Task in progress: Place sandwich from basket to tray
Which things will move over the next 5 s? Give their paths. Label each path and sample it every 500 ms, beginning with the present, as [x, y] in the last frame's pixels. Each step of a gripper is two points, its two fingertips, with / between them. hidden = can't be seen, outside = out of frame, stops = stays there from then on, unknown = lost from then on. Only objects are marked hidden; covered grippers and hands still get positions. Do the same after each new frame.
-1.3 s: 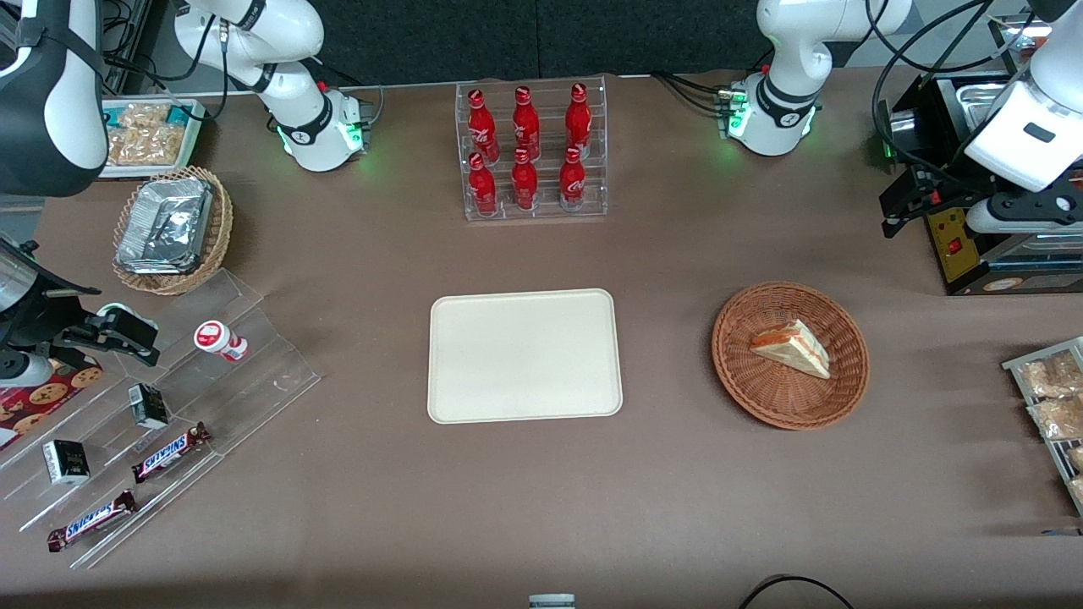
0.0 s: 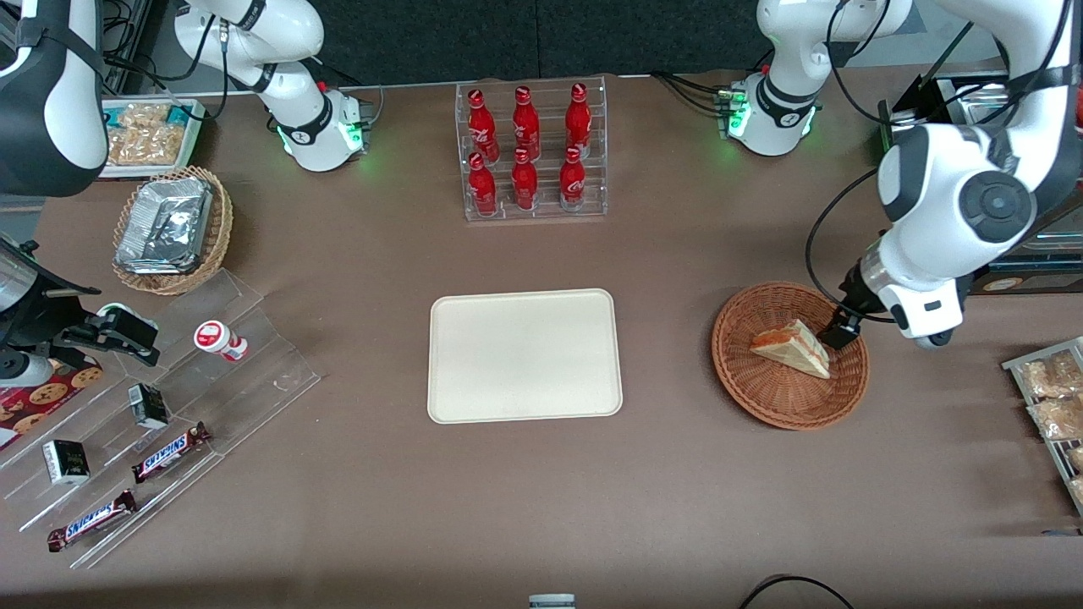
triangular sandwich: [794, 348] [794, 348] [794, 350] [793, 352] [789, 357] [754, 358] [657, 356] [567, 365] [528, 362] [521, 355] [520, 349]
gripper: [823, 337]/[843, 292] [810, 344]/[818, 300] [795, 364]/[800, 321] [783, 371]/[787, 330] [779, 361]/[781, 344] [747, 349]/[752, 339] [633, 328]/[642, 324] [547, 337]/[555, 335] [522, 334]/[530, 333] [512, 332]/[528, 331] [511, 346]/[558, 339]

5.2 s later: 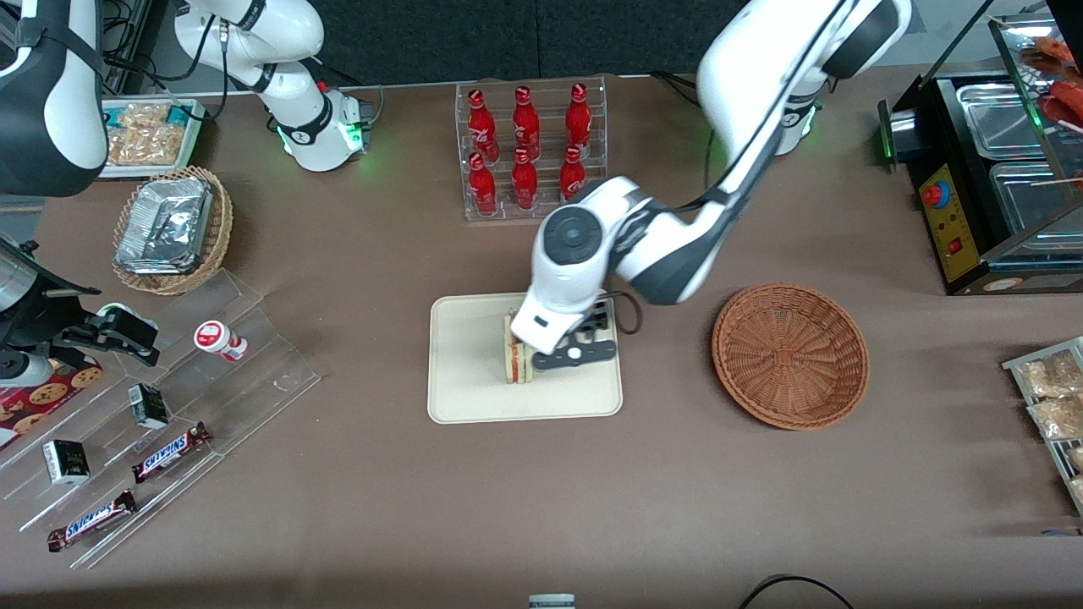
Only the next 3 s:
gripper: [534, 344]/[584, 335] [662, 342]/[717, 337] [796, 298]/[855, 299] [859, 229]/[928, 229] [880, 218]/[954, 217] [883, 213]/[959, 212] [893, 212]/[968, 212]

